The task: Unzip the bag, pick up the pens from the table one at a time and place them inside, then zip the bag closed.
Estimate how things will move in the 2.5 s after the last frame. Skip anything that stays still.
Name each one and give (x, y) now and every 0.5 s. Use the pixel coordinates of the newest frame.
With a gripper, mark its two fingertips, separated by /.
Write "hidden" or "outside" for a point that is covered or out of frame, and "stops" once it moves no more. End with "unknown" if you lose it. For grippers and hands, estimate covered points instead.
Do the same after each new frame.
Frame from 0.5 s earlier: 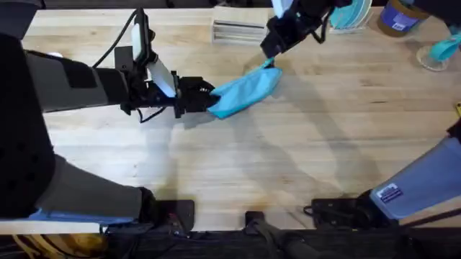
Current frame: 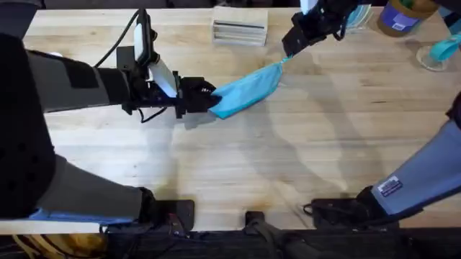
robot's left gripper: (221, 95)/(221, 95) (221, 95)/(221, 95) (221, 95)/(221, 95) (221, 95)/(221, 95) (219, 86)/(224, 105) (215, 82)/(224, 108)
robot's right gripper: (291, 52)/(291, 52) (288, 69)/(288, 69) (288, 71)/(288, 71) (303, 19)/(337, 13) outside outside

